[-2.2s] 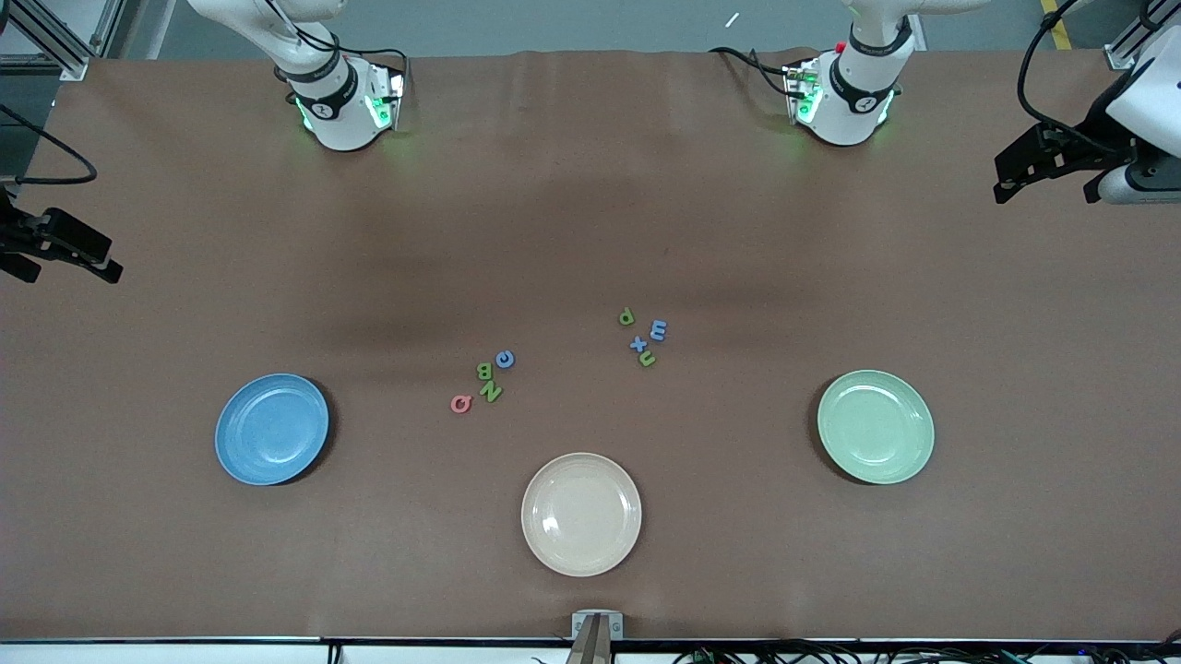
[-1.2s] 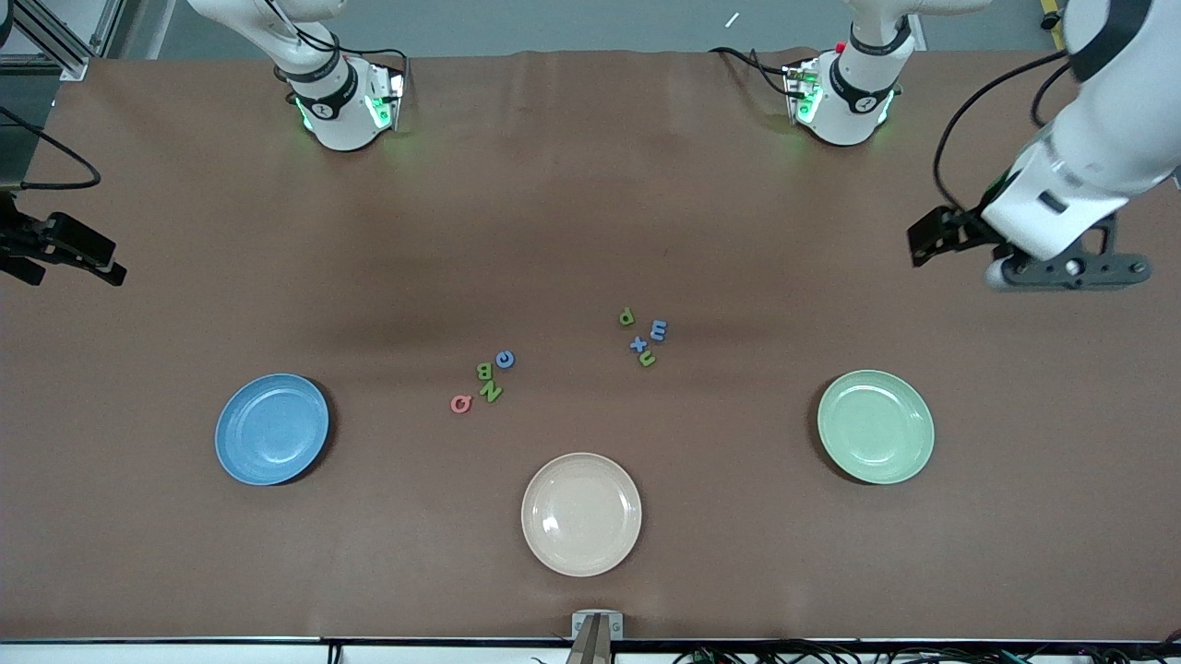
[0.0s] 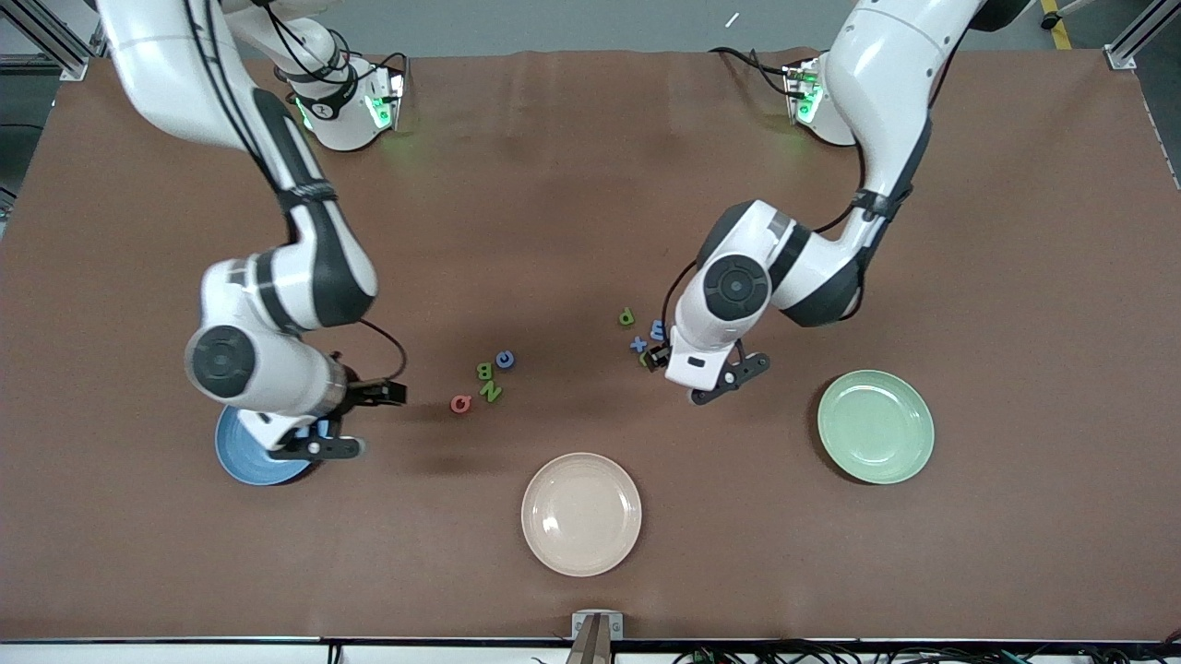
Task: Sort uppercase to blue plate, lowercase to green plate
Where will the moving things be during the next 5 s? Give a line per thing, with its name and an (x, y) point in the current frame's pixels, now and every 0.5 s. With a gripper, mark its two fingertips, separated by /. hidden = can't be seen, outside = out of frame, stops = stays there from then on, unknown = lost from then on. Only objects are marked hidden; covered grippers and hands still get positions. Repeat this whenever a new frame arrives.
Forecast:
robot's left gripper: (663, 364)/(702, 342) (628, 359)/(655, 331) (627, 355)/(645, 328) (629, 359)/(644, 332) (631, 357)/(643, 335) (633, 353)/(639, 341) (634, 365)/(640, 353) (727, 392)/(736, 381) (835, 418)/(846, 409) (881, 429)/(900, 417) (820, 414)/(867, 390)
robot's right gripper: (342, 401)/(396, 399) (419, 414)/(467, 421) (431, 411)/(475, 418) (438, 406)/(473, 411) (443, 403)/(466, 406) (440, 405)/(458, 408) (321, 446)/(341, 445) (241, 447)/(261, 442) (236, 440)/(269, 430) (303, 434)/(346, 429) (405, 391)/(446, 399)

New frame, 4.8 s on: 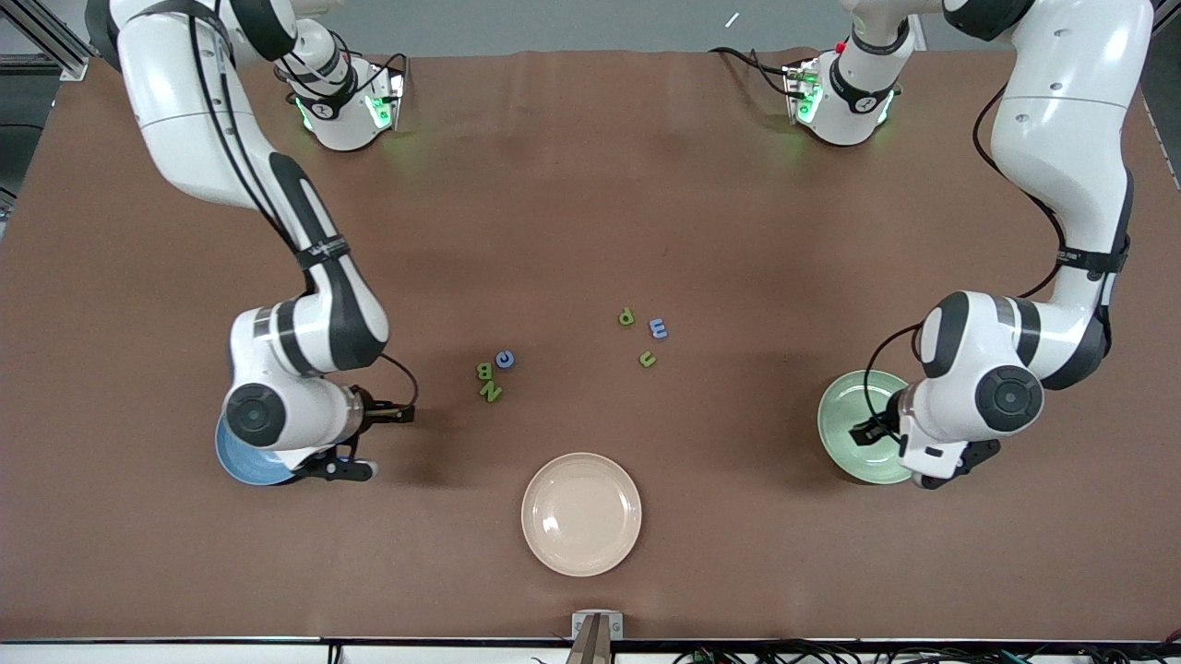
blue letter G: (504, 358) (504, 358) (504, 358) hidden hidden hidden hidden hidden hidden (301, 432) (302, 432)
robot's left gripper: (862, 431)/(899, 408) (749, 384)/(796, 364) (659, 357)/(700, 338) (639, 331)/(674, 316) (642, 333)/(671, 321) (649, 333)/(662, 327) (669, 350)/(682, 344) (761, 389)/(773, 381) (857, 415)/(870, 408) (851, 429)/(872, 417) (800, 424)/(844, 399)
robot's right gripper: (365, 408)/(407, 411) (454, 366)/(493, 379) (478, 353)/(513, 369) (484, 349)/(517, 365) (492, 351)/(517, 363) (499, 352)/(514, 360) (456, 366)/(471, 373) (318, 414)/(336, 414) (264, 426)/(287, 423) (276, 426)/(313, 422) (374, 406)/(411, 400)

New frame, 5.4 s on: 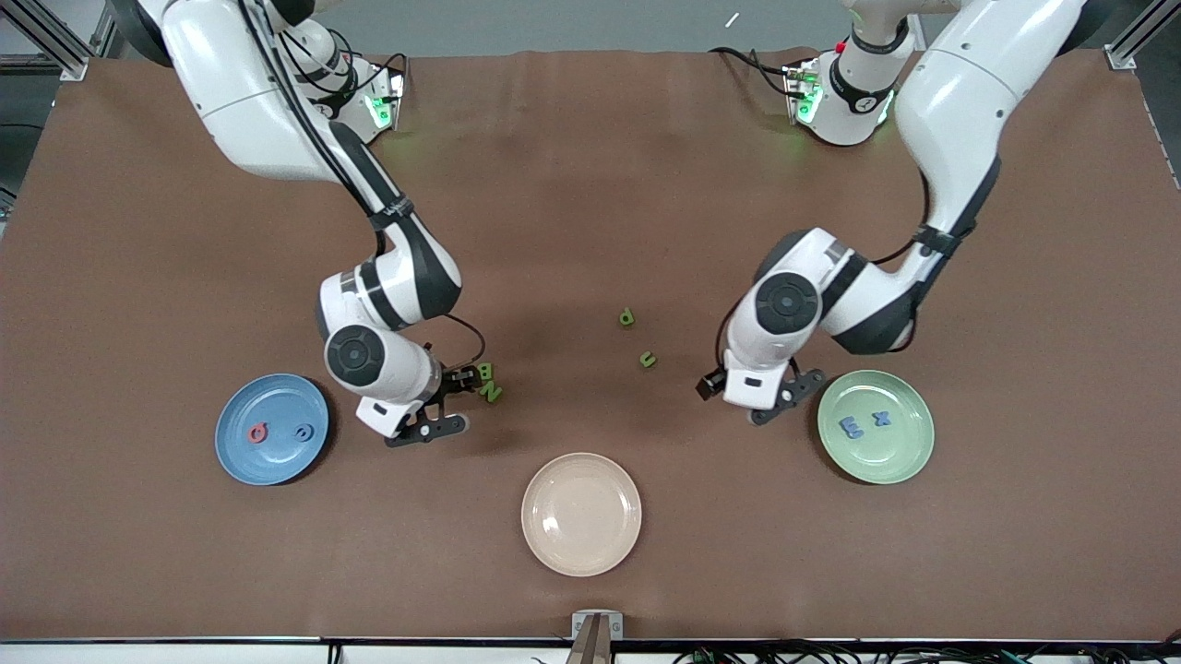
green letter B: (484, 371) (484, 371) (484, 371) (484, 371) hidden hidden hidden hidden hidden (264, 408) (264, 408)
green letter u: (648, 358) hidden hidden hidden hidden hidden hidden hidden hidden hidden (862, 404)
robot's left gripper: (716, 393)/(757, 365) (659, 371)/(691, 344) (643, 370)/(670, 346) (640, 371)/(664, 350) (648, 370)/(657, 361) (692, 402)/(702, 393) (796, 420)/(808, 411) (863, 428)/(876, 420) (869, 412)/(881, 406) (853, 417)/(889, 399) (775, 402)/(819, 378)
robot's right gripper: (433, 397)/(471, 387) (463, 375)/(499, 368) (470, 374)/(501, 369) (475, 374)/(495, 371) (464, 384)/(478, 382) (335, 432)/(350, 430) (249, 429)/(264, 424) (255, 421)/(295, 406) (344, 412)/(391, 409) (432, 387)/(475, 407) (476, 381)/(514, 405)

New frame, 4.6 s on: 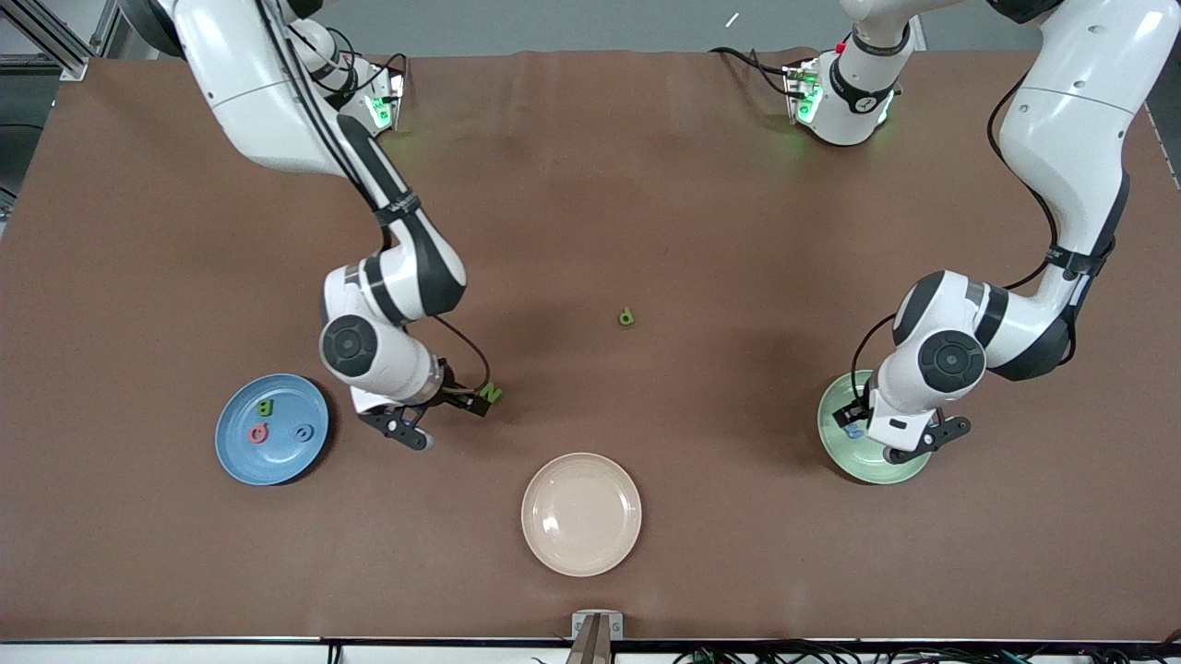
green letter N: (491, 391) hidden hidden hidden (371, 421) hidden hidden (280, 422) stops
robot's left gripper: (849, 417)/(887, 398) (766, 398)/(810, 375) (670, 356)/(708, 336) (623, 335)/(658, 321) (607, 332)/(637, 320) (609, 333)/(635, 322) (610, 333)/(633, 321) (611, 332)/(632, 320) (622, 337)/(633, 330) (672, 380)/(684, 373) (766, 412)/(779, 405)
robot's right gripper: (440, 386)/(482, 406) (477, 381)/(514, 405) (480, 390)/(500, 402) (476, 396)/(490, 404) (357, 422)/(373, 427) (256, 431)/(273, 429) (250, 428)/(293, 422) (179, 460)/(237, 451) (64, 401)/(135, 394) (52, 350)/(123, 345) (43, 317)/(116, 311)

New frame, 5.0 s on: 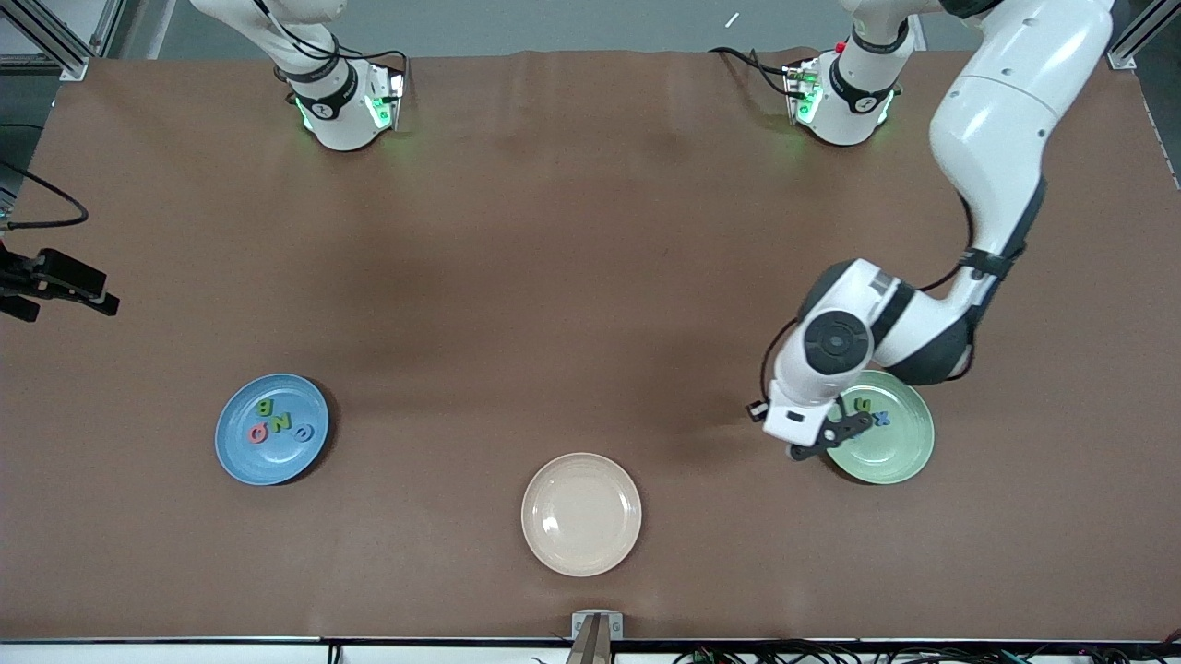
robot's left gripper: (769, 412)/(783, 405) (856, 417)/(871, 413) (888, 432)/(903, 429) (886, 448)/(923, 440) (897, 438)/(958, 428) (922, 399)/(990, 385) (945, 351)/(1019, 333) (966, 315)/(1046, 297) (987, 280)/(1068, 266) (996, 241)/(1074, 230) (982, 221)/(1060, 212)
robot's right gripper: (43, 317)/(116, 311) (52, 297)/(126, 290) (41, 286)/(116, 285) (29, 286)/(104, 287) stops

